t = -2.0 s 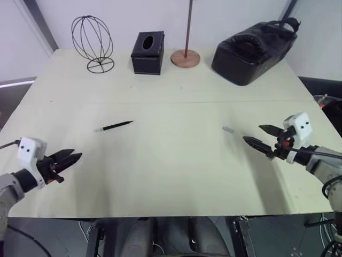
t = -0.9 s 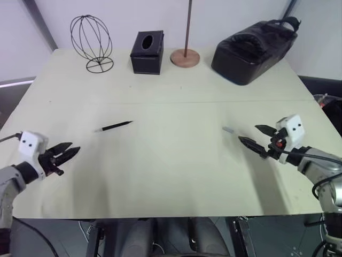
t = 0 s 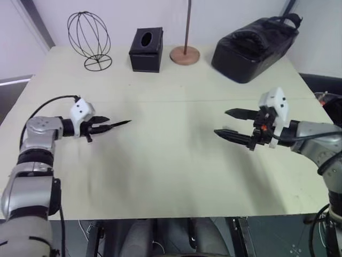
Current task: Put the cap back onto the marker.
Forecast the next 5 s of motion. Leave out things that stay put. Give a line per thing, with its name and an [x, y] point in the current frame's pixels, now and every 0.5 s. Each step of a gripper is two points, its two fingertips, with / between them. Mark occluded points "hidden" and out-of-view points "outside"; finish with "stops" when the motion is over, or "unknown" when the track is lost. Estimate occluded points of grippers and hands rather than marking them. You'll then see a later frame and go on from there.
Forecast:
black marker: [114, 126] [114, 126] [114, 126] [112, 127] [113, 127] [135, 107] [143, 125] [129, 131] [131, 128] [134, 119] [143, 109]
pale gray marker cap: [228, 130] [228, 130] [228, 130] [228, 130] [228, 130] [228, 130] [228, 130] [228, 130] [228, 128] [224, 124] [215, 118]
left gripper: [110, 119]/[113, 127] [122, 120]/[126, 127] [123, 120]/[127, 126] [121, 123]/[123, 126] [122, 124]/[124, 127] [148, 105]/[147, 109] [157, 124]/[156, 128] [141, 130]/[141, 133] [142, 126]/[142, 130] [146, 117]/[146, 121] [155, 107]/[155, 111]
right gripper: [224, 112]/[214, 131] [230, 116]/[217, 133] [228, 118]/[214, 135] [229, 117]/[214, 134] [239, 115]/[223, 130] [253, 117]/[239, 131] [234, 122]/[222, 134] [235, 124]/[223, 134] [230, 126]/[225, 131] [225, 123]/[222, 126] [215, 116]/[214, 121]

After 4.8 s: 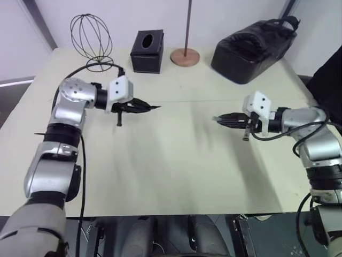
black marker: [138, 108] [151, 111] [164, 114] [164, 113] [165, 113] [166, 113] [166, 115] [165, 118] [166, 118] [168, 118] [168, 120]
pale gray marker cap: [219, 119] [210, 118] [202, 116] [199, 115] [197, 115] [195, 115] [194, 118] [193, 120] [192, 120] [191, 121] [189, 123]
left gripper: [151, 106]/[151, 110] [163, 109]/[162, 113] [175, 112]/[174, 116] [176, 112]/[176, 116] [178, 112]/[177, 115] [178, 111]/[178, 115] [178, 115]/[177, 118] [178, 118]/[177, 121] [178, 118]/[178, 121] stops
right gripper: [219, 117]/[217, 122] [211, 115]/[209, 120] [203, 114]/[201, 119] [199, 113]/[198, 118] [198, 113]/[196, 118] [196, 113]/[194, 118] [194, 115]/[193, 121] [193, 118]/[191, 123] [192, 118]/[190, 123] [191, 119]/[190, 124] [190, 121]/[189, 126]

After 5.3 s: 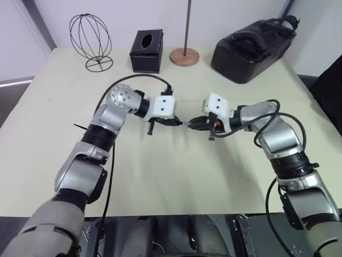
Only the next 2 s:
black marker: [168, 122] [168, 126] [176, 128] [126, 123] [110, 136]
pale gray marker cap: [188, 124] [188, 127] [196, 132] [142, 118] [122, 127]
left gripper: [180, 122]/[180, 125] [180, 125]/[180, 128] [189, 128]/[188, 132] [135, 118]/[135, 122] [107, 125]/[120, 132]
right gripper: [189, 122]/[188, 126] [187, 124]/[186, 131] [189, 122]/[187, 140] [224, 112]/[215, 127] [222, 114]/[213, 127]

